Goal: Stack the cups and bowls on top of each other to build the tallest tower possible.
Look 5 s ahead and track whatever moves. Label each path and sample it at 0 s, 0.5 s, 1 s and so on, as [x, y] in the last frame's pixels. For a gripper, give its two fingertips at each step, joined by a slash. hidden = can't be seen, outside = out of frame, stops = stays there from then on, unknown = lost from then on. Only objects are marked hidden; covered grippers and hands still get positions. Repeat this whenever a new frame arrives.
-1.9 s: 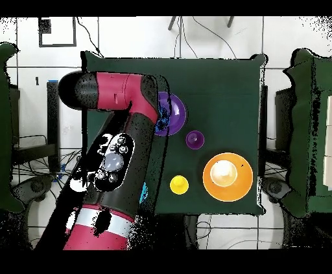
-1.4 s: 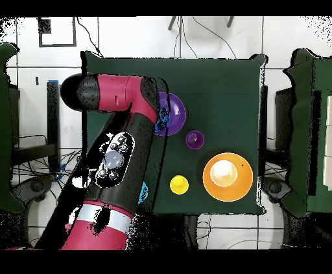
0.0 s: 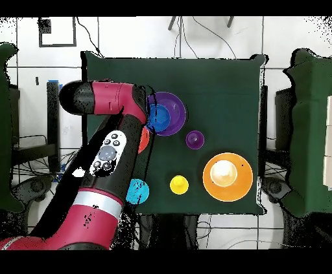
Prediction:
red bowl: [129, 133] [129, 133] [129, 133] [129, 133] [129, 133] [129, 133] [130, 133] [130, 133] [125, 136] [115, 141] hidden
gripper: [124, 87]/[133, 93] [127, 96]/[135, 102] [127, 108]/[135, 114] [123, 113]/[130, 118] [118, 108]/[126, 114] [118, 109]/[126, 115] [120, 111]/[124, 115] [119, 115]/[119, 115] [115, 121]/[115, 121] [95, 131]/[95, 131] [88, 131]/[88, 131]

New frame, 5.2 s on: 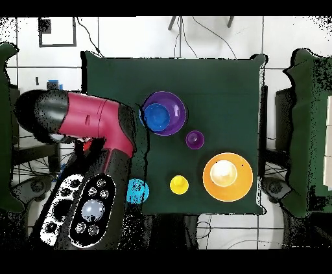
red bowl: hidden [137, 120] [145, 116] [150, 117] [151, 119] [152, 116] [162, 108] [171, 104] [172, 104] [171, 104] [169, 103]
gripper: [91, 128]/[91, 128] [114, 110]/[114, 110] [133, 100]/[133, 100] [139, 102]/[139, 102] [140, 102]/[140, 102] [142, 98]/[142, 98] [152, 86]/[152, 86] [162, 81]/[162, 81] [163, 81]/[163, 81] [159, 82]/[159, 82] [155, 85]/[155, 85]

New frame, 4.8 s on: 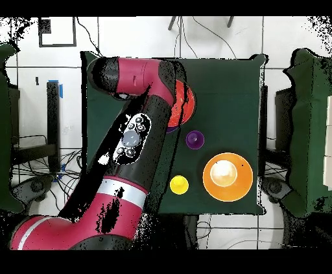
gripper: [156, 84]/[156, 84] [150, 83]/[158, 90] [151, 79]/[159, 86] [151, 79]/[160, 87] [148, 73]/[158, 82] [138, 68]/[148, 78] [121, 72]/[132, 82] [119, 79]/[130, 89] [108, 85]/[119, 94] stops

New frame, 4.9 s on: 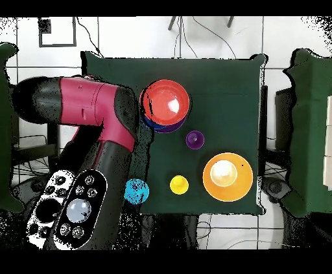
gripper: [108, 86]/[118, 95] [111, 86]/[121, 95] [119, 85]/[128, 94] [130, 85]/[139, 94] [136, 89]/[144, 98] [149, 92]/[157, 101] [177, 89]/[184, 100] [199, 94]/[205, 105] [214, 100]/[221, 110] [217, 106]/[223, 115] [212, 113]/[219, 122]

